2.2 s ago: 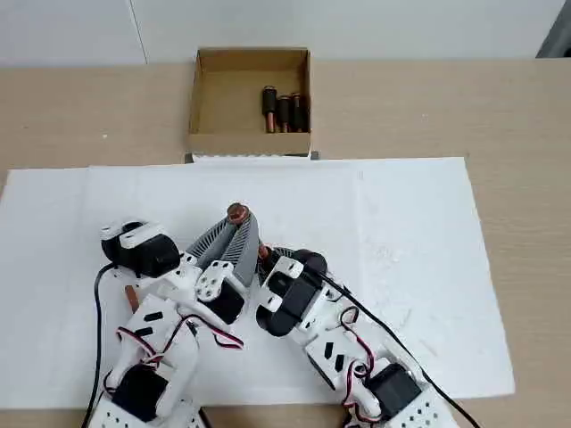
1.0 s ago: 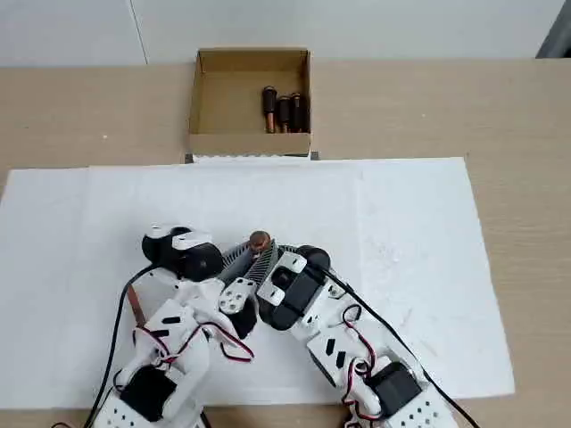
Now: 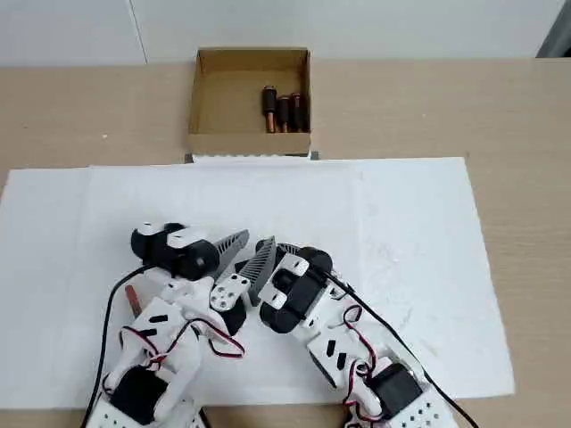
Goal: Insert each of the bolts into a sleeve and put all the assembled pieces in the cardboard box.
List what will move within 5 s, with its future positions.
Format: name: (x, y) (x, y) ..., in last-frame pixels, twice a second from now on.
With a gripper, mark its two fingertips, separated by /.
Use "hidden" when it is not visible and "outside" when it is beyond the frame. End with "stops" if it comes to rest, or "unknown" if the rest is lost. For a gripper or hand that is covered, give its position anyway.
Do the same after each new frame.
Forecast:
copper bolt: hidden hidden (321, 236) hidden hidden hidden hidden hidden hidden hidden (253, 117)
black sleeve: (267, 252) (289, 245) (311, 237) hidden hidden hidden hidden hidden hidden hidden (252, 118)
left gripper: (248, 230)/(274, 236) (213, 236)/(233, 240) (178, 242)/(192, 244) (165, 245)/(176, 246) (165, 246)/(177, 247) (166, 247)/(178, 248) (166, 248)/(178, 249) (165, 248)/(177, 249) (160, 250)/(172, 251) (154, 251)/(166, 252) (148, 253)/(159, 253)
right gripper: (260, 259)/(277, 243) (279, 249)/(298, 236) (298, 239)/(319, 228) (294, 209)/(315, 199) (275, 166)/(295, 157) (256, 122)/(275, 114) (245, 111)/(265, 101) (242, 124)/(264, 112) (252, 157)/(272, 144) (262, 189)/(281, 175) (268, 222)/(284, 206)

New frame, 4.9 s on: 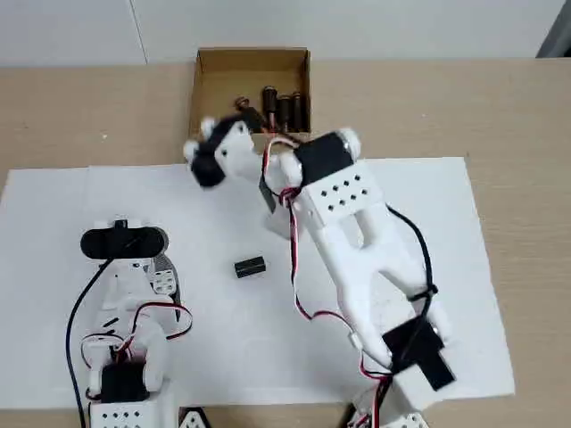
left gripper: (150, 252)/(161, 253) (138, 253)/(150, 254) (123, 256)/(135, 255) (110, 258)/(122, 257) (110, 258)/(122, 257) (108, 252)/(121, 251) (105, 248)/(119, 246) (106, 259)/(119, 258) (106, 270)/(120, 270) (95, 262)/(114, 262) (103, 274)/(131, 272)
right gripper: (270, 215)/(287, 200) (259, 251)/(270, 230) (251, 274)/(255, 249) (249, 278)/(247, 253) (249, 277)/(245, 256) (252, 257)/(251, 240) (280, 231)/(284, 215) (336, 235)/(346, 222) (392, 238)/(408, 228) (405, 261)/(423, 254) (405, 261)/(423, 253)

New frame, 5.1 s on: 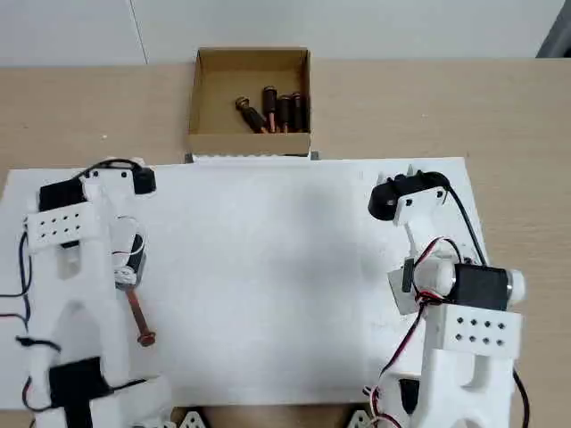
copper bolt: (139, 316) (139, 316) (137, 317) (134, 319) (133, 316) (137, 297) (141, 277) (142, 257) (140, 236) (139, 233) (138, 232)
left gripper: (106, 278)/(135, 276) (115, 300)/(147, 296) (115, 306)/(141, 304) (116, 311)/(137, 310) (120, 306)/(140, 307) (125, 286)/(144, 286) (130, 266)/(147, 264) (133, 250)/(148, 247) (135, 237)/(146, 231) (135, 226)/(161, 215) (129, 226)/(160, 215)

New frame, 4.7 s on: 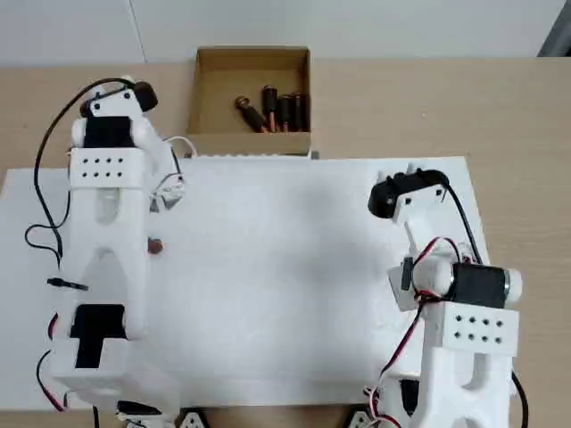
copper bolt: (138, 232) (138, 232) (138, 232) (139, 234) (139, 235) (151, 214) (157, 208) (158, 210) (159, 216) (161, 230) (162, 235)
left gripper: (136, 222)/(167, 209) (125, 229)/(156, 219) (130, 239)/(164, 226) (131, 242)/(156, 233) (131, 244)/(148, 239) (148, 225)/(161, 217) (159, 219)/(165, 206) (162, 219)/(166, 205) (161, 218)/(171, 202) (157, 216)/(182, 197) (137, 215)/(172, 201)

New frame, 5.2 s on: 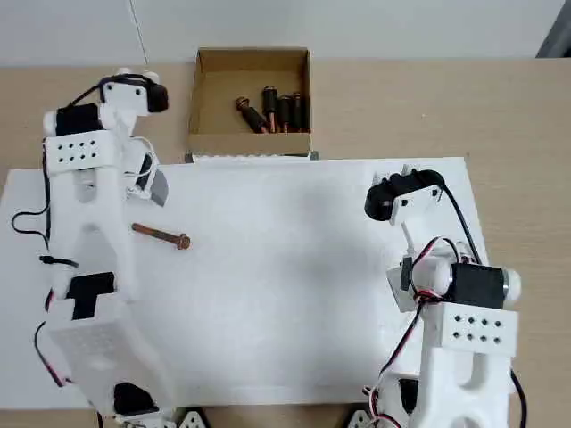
copper bolt: (162, 235) (162, 235) (162, 235) (162, 235) (164, 232) (172, 217) (185, 192) (207, 152) (225, 187) (217, 202) (213, 218)
left gripper: (124, 215)/(162, 205) (137, 248)/(161, 233) (148, 242)/(164, 241) (159, 236)/(167, 249) (170, 228)/(171, 251) (177, 214)/(176, 232) (186, 190)/(189, 204) (200, 152)/(211, 162) (220, 180)/(238, 185) (210, 197)/(227, 199) (205, 211)/(223, 207)
right gripper: (404, 259)/(422, 251) (403, 260)/(421, 251) (403, 260)/(421, 251) (403, 260)/(421, 251) (403, 260)/(421, 251) (403, 257)/(421, 248) (406, 257)/(425, 248) (417, 259)/(436, 250) (414, 276)/(435, 270) (397, 257)/(419, 251) (335, 255)/(357, 245)

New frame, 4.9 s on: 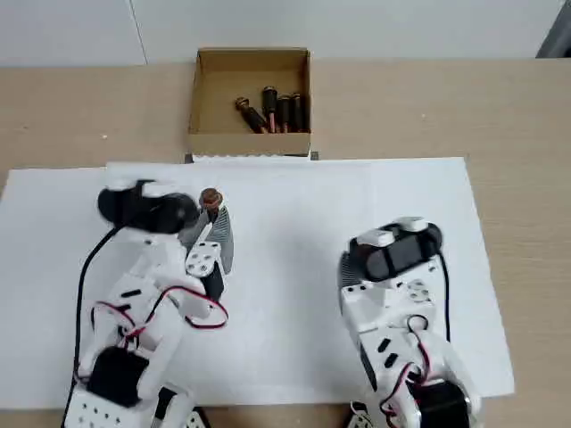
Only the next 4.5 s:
copper bolt: (212, 217) (214, 223) (231, 225) (243, 231) (250, 239) (262, 254) (271, 266) (276, 274) (277, 275) (314, 252)
black sleeve: hidden (308, 256) (285, 267) (277, 268) (275, 267) (277, 267) (276, 268) (274, 270) (273, 270) (310, 249)
left gripper: (206, 210)/(224, 207) (202, 216)/(219, 210) (219, 217)/(236, 211) (230, 223)/(248, 217) (237, 229)/(255, 224) (249, 244)/(268, 241) (253, 250)/(276, 253) (252, 245)/(281, 261) (219, 225)/(227, 227) (190, 233)/(199, 235)
right gripper: (345, 253)/(367, 244) (295, 260)/(317, 248) (272, 271)/(293, 259) (265, 273)/(285, 258) (263, 273)/(284, 257) (264, 272)/(284, 256) (263, 272)/(283, 255) (261, 271)/(282, 254) (260, 272)/(282, 254) (296, 250)/(318, 236)

